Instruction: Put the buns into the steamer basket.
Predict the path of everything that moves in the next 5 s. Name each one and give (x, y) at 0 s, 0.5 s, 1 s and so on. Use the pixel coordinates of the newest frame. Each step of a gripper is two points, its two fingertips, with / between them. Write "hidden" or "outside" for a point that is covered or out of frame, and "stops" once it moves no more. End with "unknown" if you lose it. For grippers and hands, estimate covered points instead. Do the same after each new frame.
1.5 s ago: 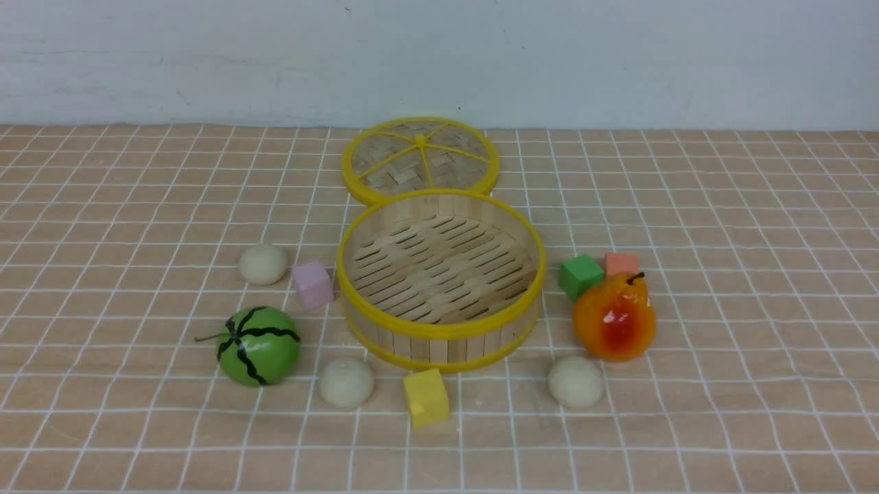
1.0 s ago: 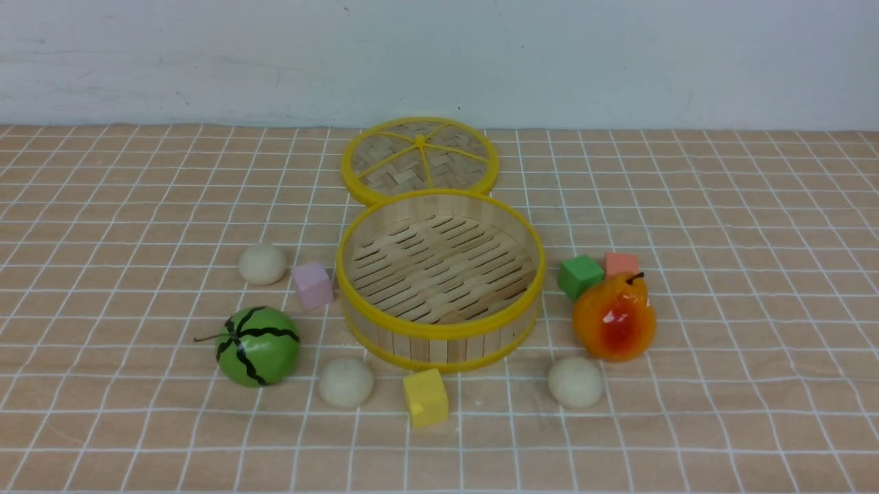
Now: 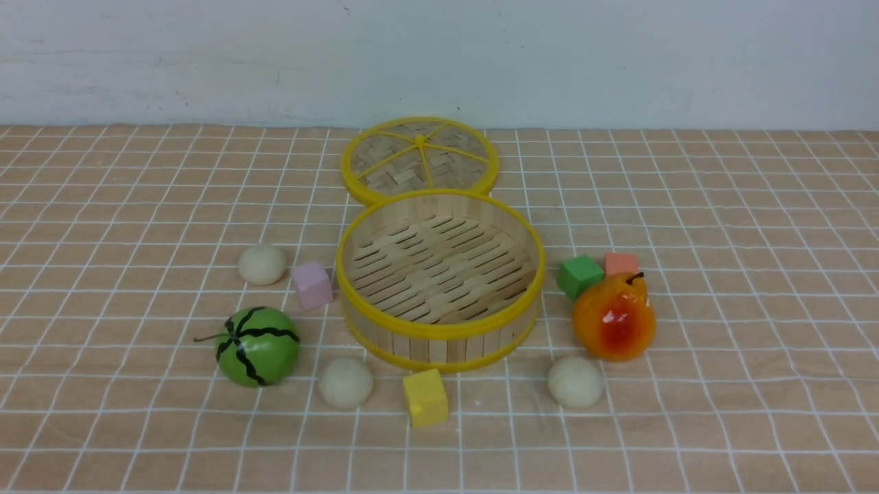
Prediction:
white bun: (262, 263) (262, 263) (262, 263) (262, 263) (262, 263) (262, 263) (282, 252) (380, 198) (411, 270) stops
robot's left gripper: outside outside (72, 296)/(88, 290) (192, 246)/(208, 241) (248, 227)/(267, 224) (261, 245)/(281, 243) (272, 247)/(272, 247) (381, 171)/(381, 171) (418, 257)/(428, 257) (363, 220)/(423, 224) (310, 243)/(372, 251)

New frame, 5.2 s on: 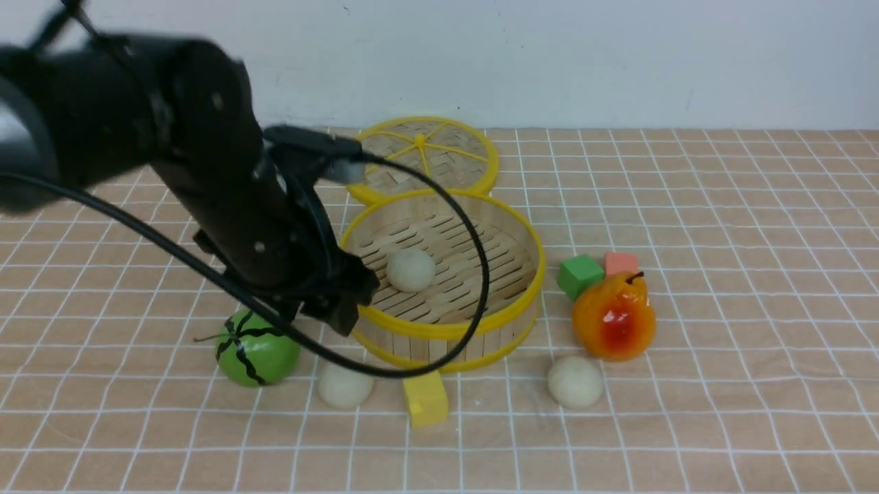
white bun: (346, 383) (347, 370) (349, 358) (435, 261) (460, 293) (451, 300) (448, 301) hidden hidden (448, 301) (448, 301)
white bun: (575, 381) (575, 381) (575, 381) (575, 381) (575, 381) (575, 381) (575, 381) (574, 382) (567, 372) (507, 206) (477, 261)
robot's left gripper: (313, 298)/(366, 310) (345, 353)/(376, 358) (362, 364)/(363, 364) (436, 231)/(436, 231) (467, 284)/(471, 284) (451, 228)/(492, 235) (596, 332)/(632, 351) (590, 363)/(615, 375) (597, 369)/(602, 372) (538, 186)/(538, 186) (484, 241)/(499, 241)

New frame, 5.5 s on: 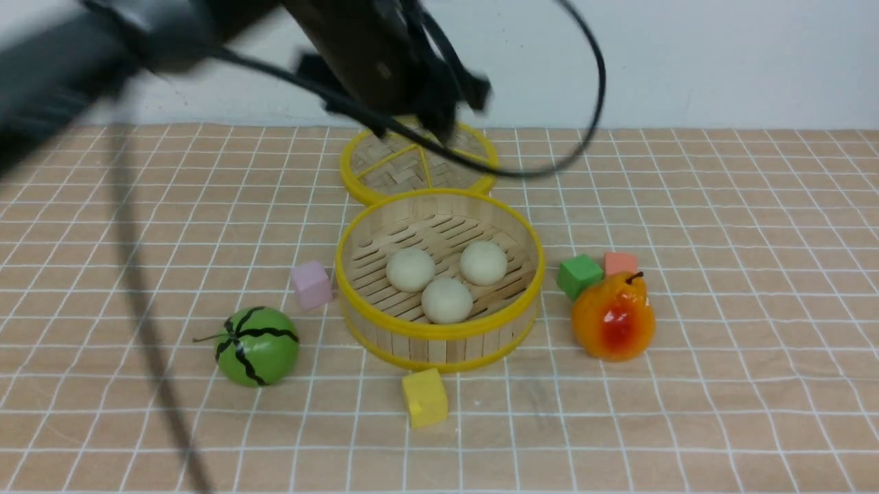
robot's left gripper: (411, 126)/(470, 130) outside (58, 481)/(58, 481) outside outside (38, 460)/(38, 460) outside stops

